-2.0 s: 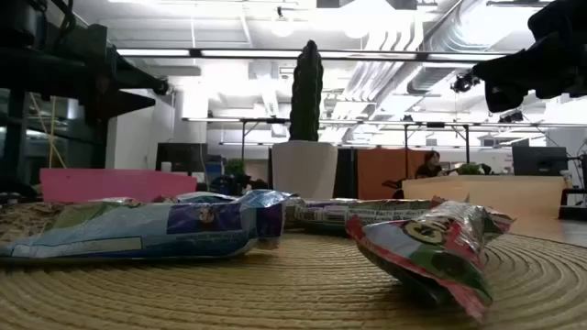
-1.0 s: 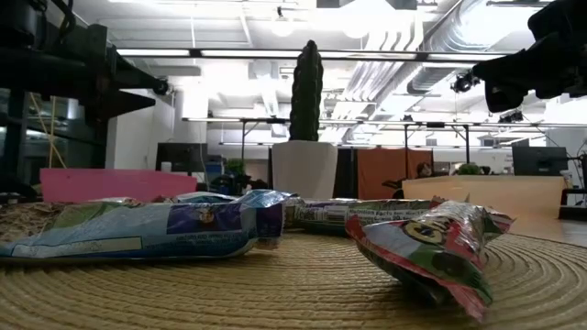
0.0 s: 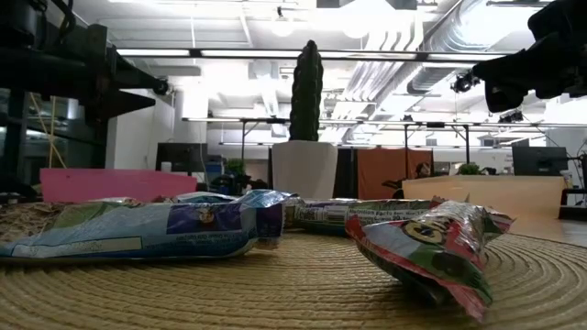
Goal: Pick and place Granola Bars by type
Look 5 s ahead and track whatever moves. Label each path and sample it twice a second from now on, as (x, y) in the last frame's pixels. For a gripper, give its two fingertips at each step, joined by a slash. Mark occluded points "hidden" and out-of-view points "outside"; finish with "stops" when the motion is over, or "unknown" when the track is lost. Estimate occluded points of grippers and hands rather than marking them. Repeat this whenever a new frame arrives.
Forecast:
robot's right gripper: (477, 70)/(477, 70) (469, 75)/(469, 75) (472, 74)/(472, 74) (468, 31)/(468, 31) (471, 1)/(470, 4) outside/(460, 3) (423, 45)/(430, 51) (465, 114)/(493, 114) (456, 150)/(494, 148) (461, 182)/(504, 183) (466, 194)/(508, 197)

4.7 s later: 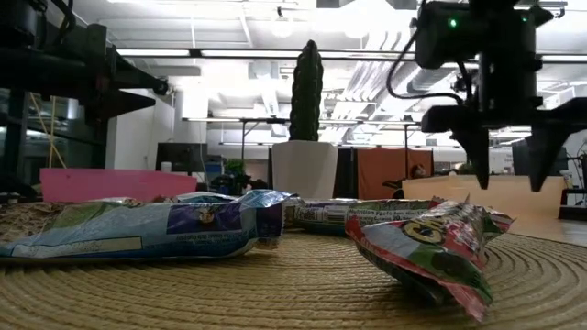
red and white granola bar: hidden hidden hidden hidden hidden hidden (438, 95) (453, 25) hidden hidden hidden
robot's right gripper: (488, 191)/(533, 191) (463, 204)/(503, 206) (460, 223)/(500, 224) (465, 228)/(497, 229) (472, 227)/(489, 227) (439, 196)/(452, 198) (399, 108)/(408, 113) (487, 4)/(497, 13) outside outside outside

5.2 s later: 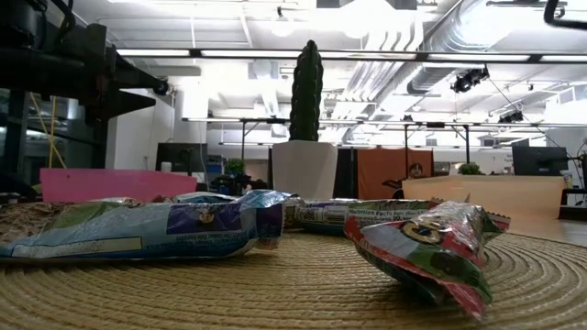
robot's right gripper: outside outside outside (452, 53)/(476, 63) (372, 71)/(386, 79) (368, 87)/(371, 94) (355, 138)/(348, 140) (340, 184)/(328, 178) (330, 199)/(320, 194) (328, 217)/(318, 211) (333, 216)/(322, 213)

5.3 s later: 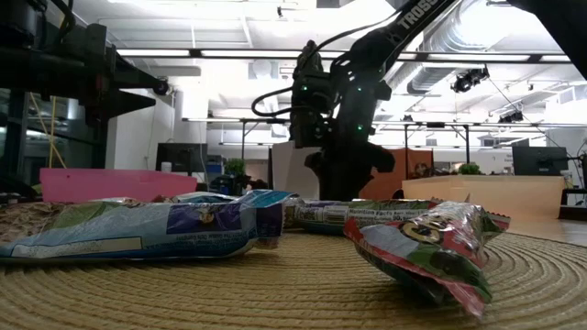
red and white granola bar: hidden hidden (331, 180) (318, 96) hidden hidden hidden hidden hidden hidden hidden
robot's right gripper: (334, 216)/(324, 214) (331, 216)/(326, 215) (322, 202)/(318, 201) (283, 93)/(283, 97) outside outside outside outside outside outside outside

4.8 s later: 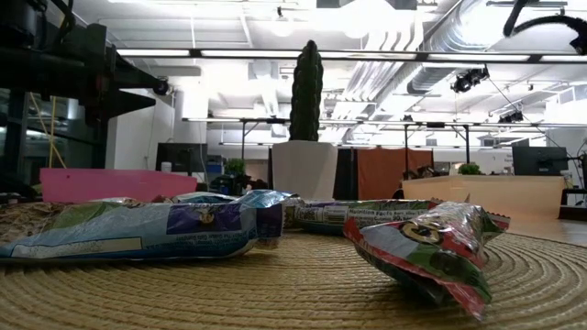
yellow granola bar: hidden hidden hidden hidden hidden hidden hidden hidden hidden (378, 188) (328, 121)
robot's right gripper: outside outside (418, 59)/(435, 65) (405, 90)/(410, 95) (407, 150)/(399, 152) (402, 175)/(384, 172) (413, 193)/(394, 192) (424, 217)/(405, 213) (427, 222)/(412, 218) (410, 214)/(405, 212) (319, 127)/(317, 130)

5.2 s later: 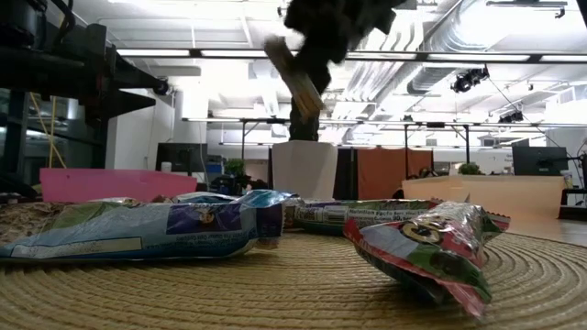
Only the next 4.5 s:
yellow granola bar: (294, 77) (300, 75) (306, 74) (336, 76) (411, 81) (440, 84) (433, 107) (446, 129) (473, 154) (449, 168)
robot's right gripper: (286, 69)/(284, 75) (245, 7)/(244, 15) (241, 16)/(242, 24) (325, 79)/(327, 83) (411, 85)/(413, 87) (435, 88)/(439, 88) (423, 107)/(428, 107) (441, 138)/(446, 138) (469, 161)/(475, 160) (447, 175)/(452, 176)

